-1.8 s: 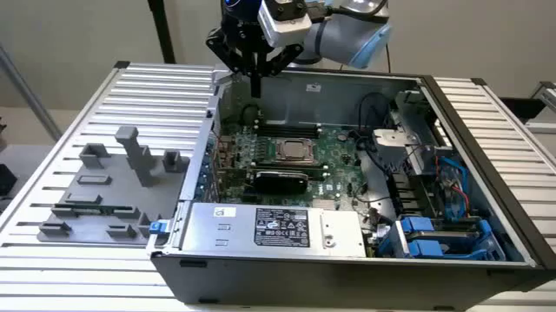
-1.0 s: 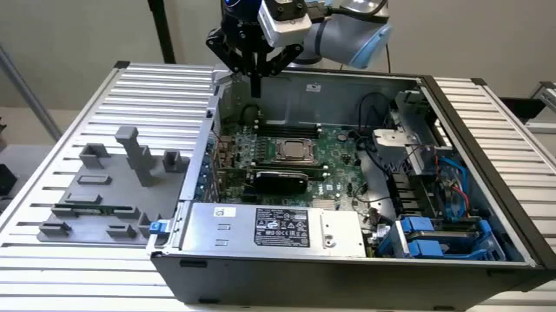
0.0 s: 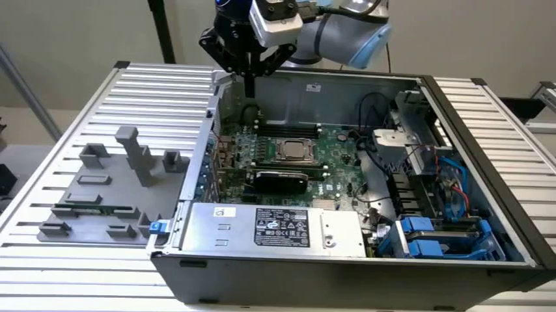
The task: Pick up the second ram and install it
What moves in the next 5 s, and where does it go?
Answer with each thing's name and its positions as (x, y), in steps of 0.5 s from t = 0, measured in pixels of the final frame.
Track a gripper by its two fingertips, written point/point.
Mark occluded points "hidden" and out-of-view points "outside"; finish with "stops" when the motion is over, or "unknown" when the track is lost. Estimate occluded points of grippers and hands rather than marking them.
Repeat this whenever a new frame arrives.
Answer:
gripper: (253, 94)/(253, 94) (238, 95)/(238, 95) (223, 95)/(223, 95) (208, 96)/(208, 96) (193, 98)/(193, 98) (179, 101)/(179, 101) (165, 105)/(165, 105) (151, 108)/(151, 108) (136, 111)/(136, 111) (122, 115)/(122, 115) (109, 119)/(109, 119)

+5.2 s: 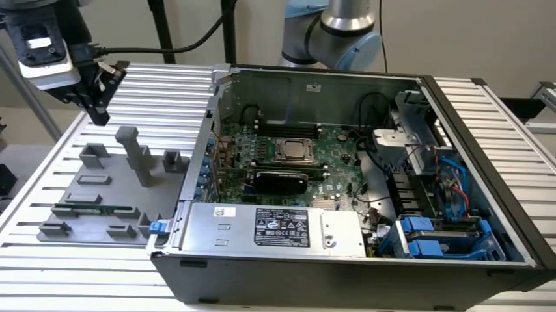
gripper: (105, 121)/(105, 121) (95, 127)/(95, 127) (86, 133)/(86, 133) (78, 140)/(78, 140) (73, 146)/(73, 146) (72, 149)/(72, 149) stops

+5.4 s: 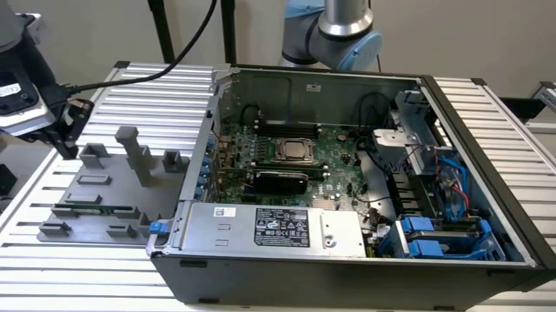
gripper: (73, 154)/(73, 154) (73, 156)/(73, 156) (74, 158)/(74, 158) (74, 159)/(74, 159) (74, 161)/(74, 161) (73, 162)/(73, 162) (73, 164)/(73, 164) (73, 165)/(73, 165) (74, 167)/(74, 167) (75, 168)/(75, 168) (77, 170)/(77, 170)

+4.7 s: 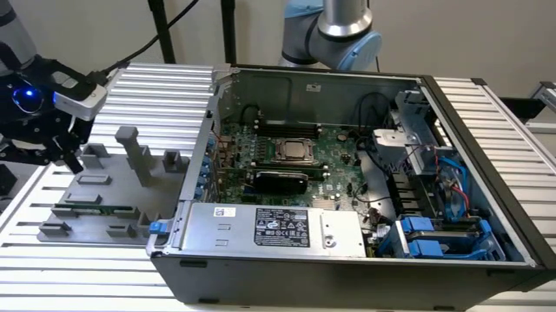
gripper: (76, 169)/(76, 169) (78, 171)/(78, 171) (79, 173)/(79, 173) (81, 175)/(81, 175) (82, 177)/(82, 177) (83, 178)/(83, 178) (84, 179)/(84, 179) (83, 179)/(83, 179) (80, 179)/(80, 179) (81, 183)/(81, 183) (83, 186)/(83, 186)

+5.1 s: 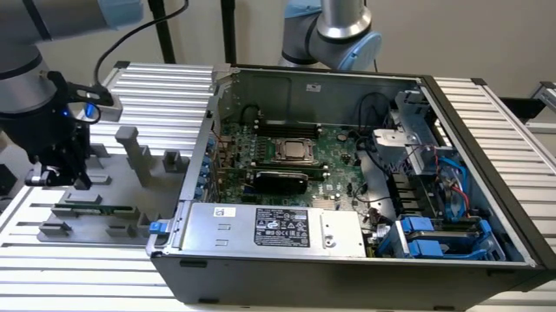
gripper: (84, 187)/(84, 187) (86, 190)/(86, 190) (96, 169)/(76, 211) (97, 173)/(78, 214) (98, 176)/(79, 218) (100, 179)/(81, 220) (101, 181)/(82, 222) (102, 183)/(83, 224) stops

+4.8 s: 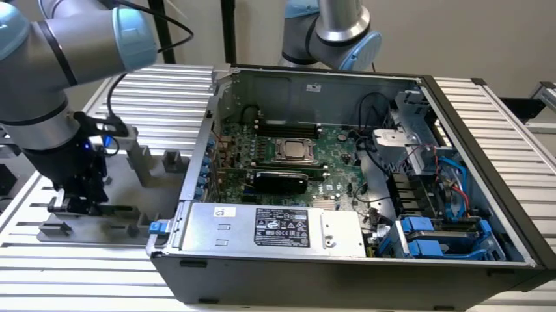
gripper: (104, 185)/(86, 225) (105, 185)/(87, 226) (99, 210)/(99, 210) stops

